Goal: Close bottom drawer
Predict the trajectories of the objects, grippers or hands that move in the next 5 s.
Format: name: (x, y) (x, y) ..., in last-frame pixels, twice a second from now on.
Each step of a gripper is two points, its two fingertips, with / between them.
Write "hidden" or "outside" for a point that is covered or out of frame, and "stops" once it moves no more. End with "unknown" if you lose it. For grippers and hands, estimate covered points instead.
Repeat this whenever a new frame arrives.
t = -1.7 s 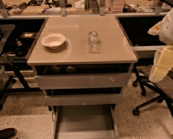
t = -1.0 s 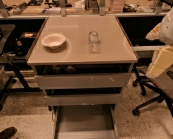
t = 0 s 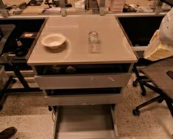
robot gripper with yellow fingers: (144, 55)/(145, 58) (143, 69)/(144, 72) (142, 84)/(143, 86) (141, 100)/(141, 103) (139, 107)/(139, 109) (134, 126)/(134, 128) outside outside outside outside outside

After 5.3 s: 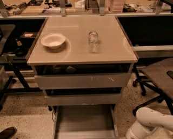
gray drawer: (85, 123) (85, 123) (85, 123) (85, 123) (85, 123) (85, 123) (85, 123) (85, 122) (85, 118) (85, 116) (85, 115)

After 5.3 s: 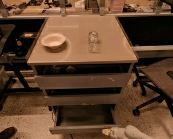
gray drawer: (85, 115) (85, 112) (85, 109) (85, 107) (84, 106) (84, 105) (84, 105) (84, 105) (84, 105) (84, 104) (84, 103)
robot gripper with yellow fingers: (103, 130)/(103, 132) (102, 126)/(102, 127) (101, 121)/(101, 123) (100, 117)/(100, 119) (98, 115)/(98, 117) (97, 113)/(96, 114) (98, 112)/(97, 114) (99, 114)/(98, 116) (99, 115)/(99, 117) (99, 114)/(99, 115) (99, 112)/(98, 114)

